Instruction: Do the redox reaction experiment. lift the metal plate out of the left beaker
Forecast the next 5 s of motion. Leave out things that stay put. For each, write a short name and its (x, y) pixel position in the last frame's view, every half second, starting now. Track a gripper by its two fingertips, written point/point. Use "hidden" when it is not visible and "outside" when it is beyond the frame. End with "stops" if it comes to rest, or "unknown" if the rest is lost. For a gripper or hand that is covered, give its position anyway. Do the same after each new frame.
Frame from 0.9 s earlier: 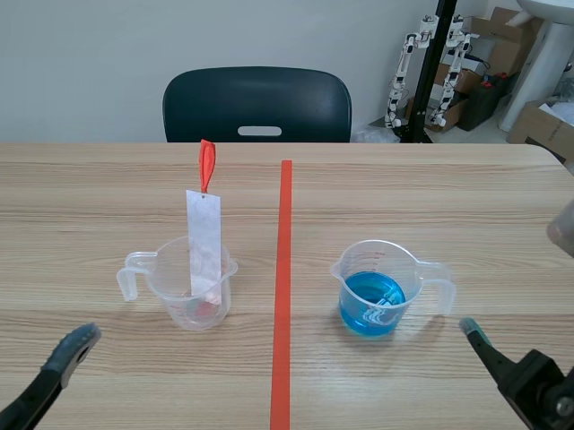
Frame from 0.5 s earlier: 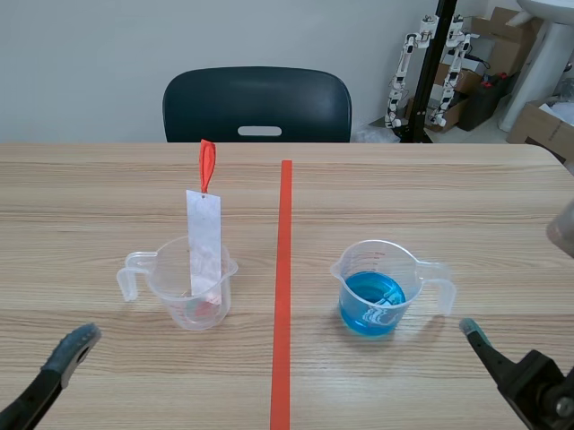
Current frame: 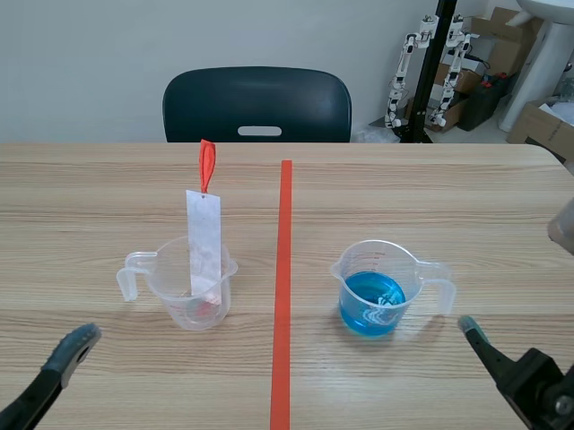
metal plate with red loop: (205, 242) (205, 242) (205, 242) (205, 242) (205, 242) (205, 242) (205, 242) (205, 242) (205, 242) (201, 241) (187, 245)
robot's left gripper: outside/(77, 322) outside/(77, 322) outside/(74, 315) outside/(50, 340) outside outside outside outside outside outside/(28, 428) outside/(27, 428)
robot's right gripper: (478, 319)/(567, 237) (462, 293)/(553, 204) (428, 171)/(511, 113) (340, 193)/(399, 138) (289, 217)/(349, 174) (240, 209)/(298, 174) (202, 208)/(262, 176) (192, 222)/(240, 198) (175, 207)/(213, 189) (193, 206)/(197, 204) (178, 213)/(178, 212)

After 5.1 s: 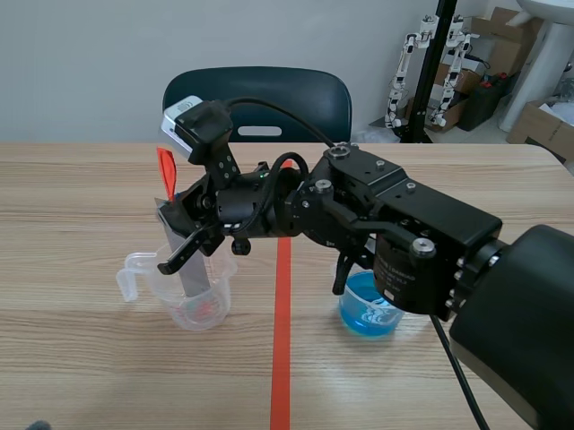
metal plate with red loop: (184, 245) (170, 236) (141, 165) (148, 130) (143, 125) (140, 119) (137, 115) stops
robot's right gripper: (167, 213)/(167, 212) (146, 205)/(147, 204) (113, 121)/(114, 121) (120, 75)/(122, 75) (116, 69)/(117, 68) (108, 56)/(109, 55) stops

